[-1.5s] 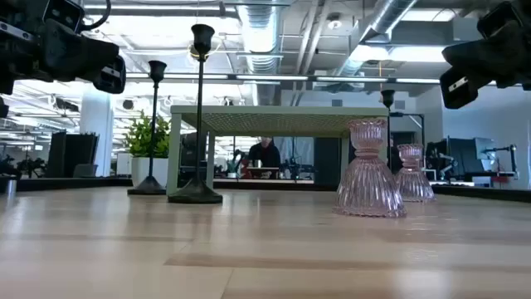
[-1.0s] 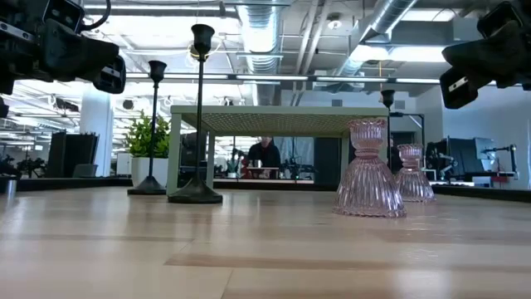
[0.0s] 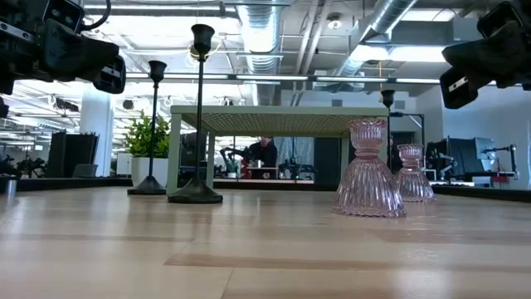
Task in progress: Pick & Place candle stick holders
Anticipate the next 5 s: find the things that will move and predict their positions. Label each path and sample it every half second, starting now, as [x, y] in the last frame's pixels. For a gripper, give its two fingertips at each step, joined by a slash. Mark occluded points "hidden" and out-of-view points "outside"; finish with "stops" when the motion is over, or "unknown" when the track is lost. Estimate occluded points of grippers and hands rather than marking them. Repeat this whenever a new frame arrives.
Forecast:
robot's left gripper: [117, 53]/[116, 52] [117, 53]/[116, 52] [117, 53]/[116, 52] [117, 53]/[116, 52] [117, 52]/[116, 51] [117, 51]/[116, 51] [118, 45]/[117, 45] [118, 45]/[117, 44] [118, 44]/[117, 43] [143, 41]/[143, 40] [144, 92]/[144, 92]

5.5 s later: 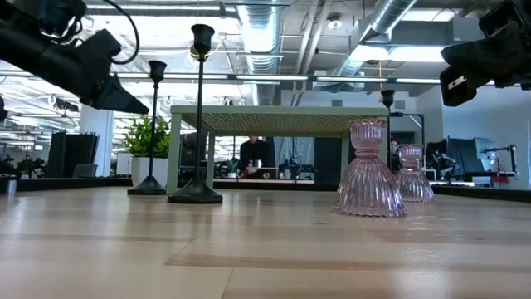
black metal candlestick holder: [153, 130] [153, 130] [153, 130] [159, 111] [170, 67] [202, 53] [247, 59] [275, 64] [276, 68] [278, 72] [279, 72]
robot's left gripper: [149, 115]/[149, 115] [157, 114]/[160, 113] [163, 117]/[165, 117] [166, 113]/[166, 113] [173, 67]/[173, 67] [223, 9]/[223, 8] [278, 37]/[278, 37] [286, 52]/[287, 52] [285, 62]/[286, 62] stops

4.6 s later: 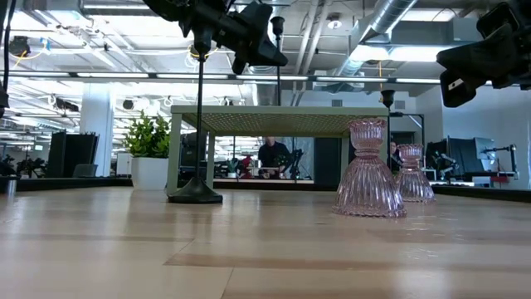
robot's left gripper: [285, 64]/[286, 62] [283, 65]/[286, 61] [277, 47]/[282, 40] [252, 20]/[256, 12] [228, 31]/[230, 26] [179, 36]/[179, 36] [159, 73]/[159, 73] [162, 98]/[162, 97] [170, 95]/[170, 94] stops
robot's right gripper: [438, 58]/[438, 58] [438, 58]/[438, 58] [438, 58]/[438, 58] [438, 58]/[438, 58] [438, 57]/[438, 57] [438, 57]/[438, 57] [432, 60]/[432, 60] [413, 81]/[413, 81] [404, 109]/[404, 109] [402, 130]/[402, 130] [402, 132]/[404, 133]

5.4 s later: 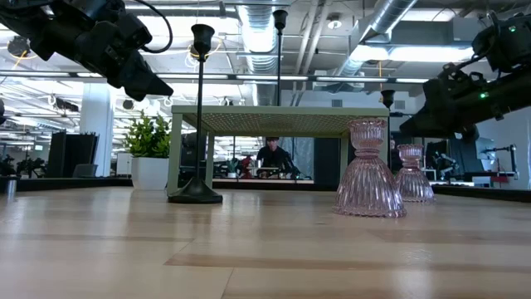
black metal candlestick holder: [388, 142] [388, 142] [388, 142] [388, 142] [388, 142] [384, 125] [378, 97] [371, 70] [342, 58] [327, 60] [325, 65]
robot's right gripper: [401, 129]/[409, 135] [399, 115]/[410, 120] [394, 114]/[407, 121] [386, 116]/[399, 123] [376, 127]/[390, 132] [378, 136]/[381, 137] [377, 117]/[377, 118] [364, 64]/[364, 64] [327, 49]/[327, 49] [313, 53]/[313, 53] [312, 57]/[312, 58]

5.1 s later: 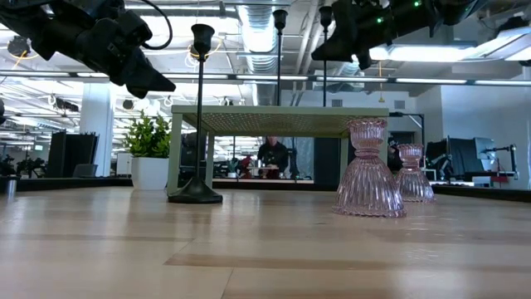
robot's right gripper: [312, 57]/[312, 58] [314, 57]/[321, 61] [337, 30]/[345, 37] [360, 31]/[365, 37] [402, 71]/[402, 74] [416, 102]/[416, 102] [432, 107]/[432, 107] [454, 142]/[454, 142] [457, 163]/[460, 167] [427, 159]/[442, 169] [405, 166]/[424, 175]

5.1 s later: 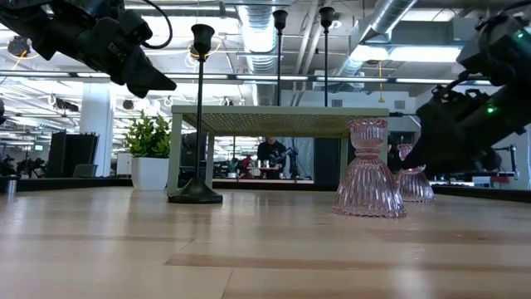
pink ribbed glass candle holder: [412, 174] [412, 174] [413, 171] [423, 139] [412, 85] [363, 45] [322, 51] [305, 63] [288, 75] [282, 80] [282, 81]
robot's right gripper: [402, 167]/[420, 175] [389, 168]/[407, 174] [394, 168]/[401, 170] [405, 146]/[411, 148] [400, 71]/[406, 74] [346, 31]/[350, 38] [308, 40]/[310, 48] [280, 52]/[282, 59] [267, 72]/[270, 77] stops

